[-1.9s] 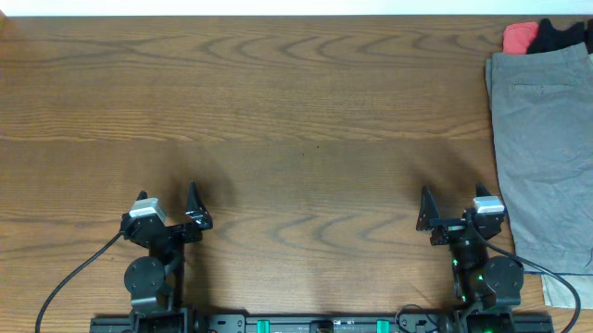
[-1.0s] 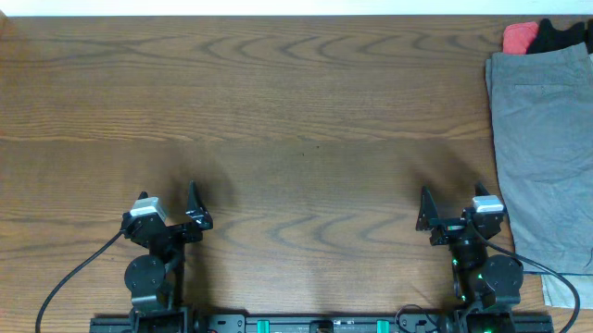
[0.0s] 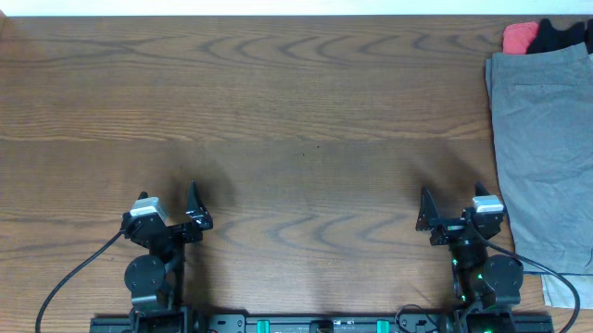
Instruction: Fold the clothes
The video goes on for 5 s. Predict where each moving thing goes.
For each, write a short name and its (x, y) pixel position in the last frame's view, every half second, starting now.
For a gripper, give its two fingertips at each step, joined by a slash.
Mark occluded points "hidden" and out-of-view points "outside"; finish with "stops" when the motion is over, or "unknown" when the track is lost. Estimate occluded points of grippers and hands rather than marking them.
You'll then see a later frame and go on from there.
robot's right gripper: (424, 187)/(474, 184) (424, 187)/(474, 184) (424, 187)/(474, 184) (424, 187)/(474, 184) (401, 197)/(437, 186) (385, 217)/(395, 208) (394, 213)/(408, 195) (429, 157)/(471, 162) (441, 107)/(493, 118) (468, 80)/(521, 80) (480, 94)/(526, 87)

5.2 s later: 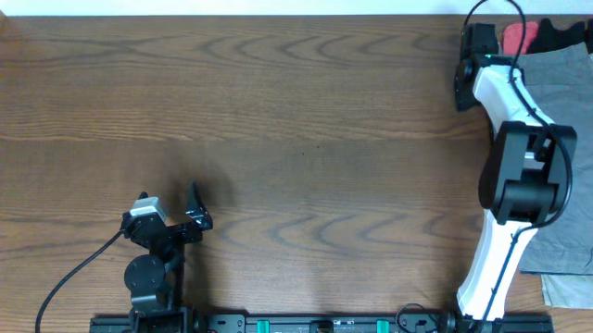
grey shorts: (549, 159) (549, 159) (549, 159) (550, 159) (530, 157) (465, 162) (390, 169) (345, 173) stops
robot's right gripper: (478, 101)/(521, 93) (504, 108)/(528, 104) (508, 105)/(516, 104) (522, 92)/(522, 92) (476, 74)/(476, 74) (327, 107)/(327, 107) (267, 169)/(292, 157) (390, 141)/(441, 142) (450, 181)/(494, 201) (441, 193)/(476, 220) (432, 189)/(461, 208)

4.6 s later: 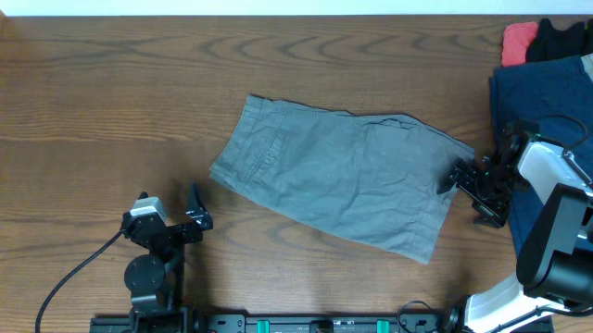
grey shorts: (345, 173) (345, 173) (348, 165) (352, 154) (355, 148) (355, 148) (355, 148) (337, 173) (344, 170) stops
robot's right gripper: (440, 193)/(475, 219) (430, 191)/(448, 202) (427, 187)/(427, 187) (441, 121)/(459, 127) (399, 128)/(439, 138) (287, 161)/(316, 148) (283, 184)/(287, 182) (272, 219)/(272, 219) (294, 197)/(307, 192) (394, 145)/(414, 145) (414, 188)/(414, 188)

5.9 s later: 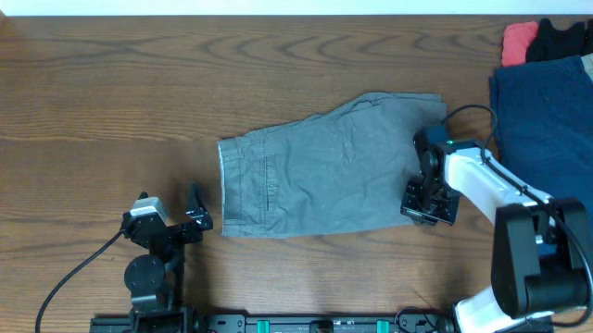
grey shorts: (344, 170) (344, 170) (344, 170) (344, 172) (350, 177) (356, 179) stops
robot's left gripper: (148, 191)/(194, 184) (148, 191)/(194, 184) (148, 191)/(194, 184) (148, 191)/(194, 184) (148, 191)/(194, 184) (148, 191)/(194, 184) (148, 191)/(194, 184) (148, 191)/(194, 184) (212, 192)/(240, 199) (220, 188)/(249, 200) (177, 158)/(223, 154)
robot's right gripper: (419, 224)/(419, 224) (422, 168)/(424, 168) (420, 173)/(420, 173) (419, 187)/(419, 187) (424, 202)/(424, 202) (435, 199)/(451, 205) (437, 138)/(481, 156) (456, 126)/(501, 146) stops

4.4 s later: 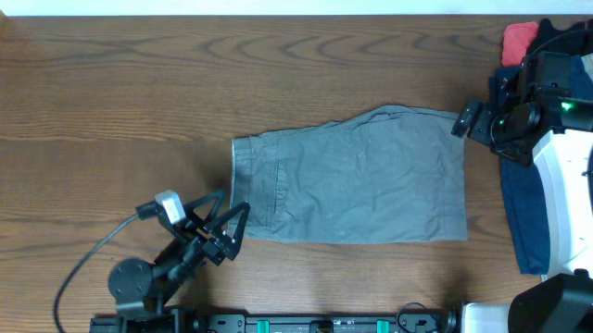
grey shorts: (356, 179) (356, 179) (356, 179) (356, 179) (356, 179) (356, 180) (357, 181) (341, 182) (287, 182) (276, 180) (287, 181)
robot's left gripper: (222, 191)/(248, 204) (183, 164)/(228, 161) (181, 167)/(223, 151) (208, 177)/(244, 164) (222, 185)/(254, 175) (232, 189)/(259, 182) (249, 194)/(255, 192) (230, 200)/(231, 200) (182, 170)/(183, 170) (215, 168)/(216, 168) (277, 172)/(279, 172)

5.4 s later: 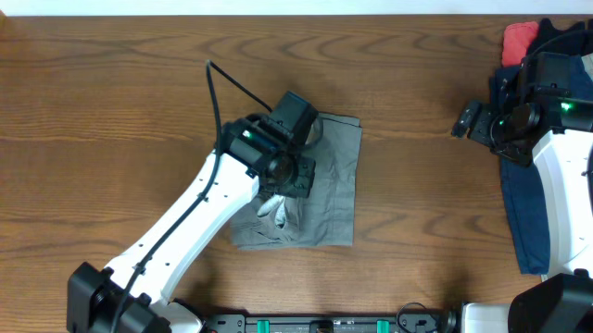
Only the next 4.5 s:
robot's left gripper: (297, 184)/(299, 185) (303, 183)/(305, 183) (296, 179)/(314, 184) (304, 189)/(307, 190) (341, 215)/(342, 215) (351, 230)/(352, 230) (335, 203)/(364, 210) (213, 169)/(254, 156) (228, 175)/(263, 167) (247, 182)/(267, 177)

